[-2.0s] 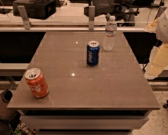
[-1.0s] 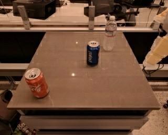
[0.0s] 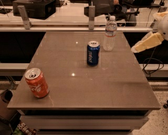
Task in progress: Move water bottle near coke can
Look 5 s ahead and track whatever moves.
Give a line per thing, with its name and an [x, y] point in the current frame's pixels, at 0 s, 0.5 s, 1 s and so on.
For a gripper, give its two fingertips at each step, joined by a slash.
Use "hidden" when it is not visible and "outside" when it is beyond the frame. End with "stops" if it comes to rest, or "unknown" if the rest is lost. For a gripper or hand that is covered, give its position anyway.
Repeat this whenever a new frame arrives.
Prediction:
robot gripper with yellow fingers: [132, 50]/[154, 15] [127, 46]/[149, 18] [122, 42]/[144, 20] [118, 38]/[139, 21] [114, 34]/[134, 20] [113, 34]/[133, 21] [108, 35]/[129, 23] [107, 34]/[122, 25] [105, 33]/[115, 27] [104, 33]/[109, 29] [103, 33]/[107, 29]

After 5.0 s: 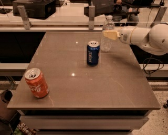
clear water bottle: [107, 34] [108, 32] [110, 27] [113, 22] [115, 17] [117, 18] [118, 20] [113, 28] [106, 39] [97, 54] [91, 67]
robot gripper with yellow fingers: [103, 33]/[107, 29] [103, 31]/[107, 27] [105, 26]/[109, 22] [108, 21]/[112, 17] [110, 17]/[114, 12] [112, 18]/[116, 13] [113, 19]/[118, 13] [107, 28]/[112, 21] [98, 40]/[104, 32] [90, 56]/[95, 47] [84, 70]/[89, 60]

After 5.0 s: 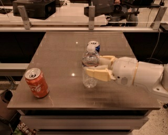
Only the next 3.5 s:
clear water bottle: [91, 67] [85, 71] [78, 74] [73, 75] [71, 76] [70, 76] [69, 75] [71, 73]
robot gripper with yellow fingers: [84, 70]/[89, 60] [78, 75]/[83, 65] [72, 78]/[76, 67] [67, 79]/[71, 68] [64, 80]/[68, 69] [63, 80]/[67, 68] [62, 80]/[67, 66] [60, 98]/[80, 55]

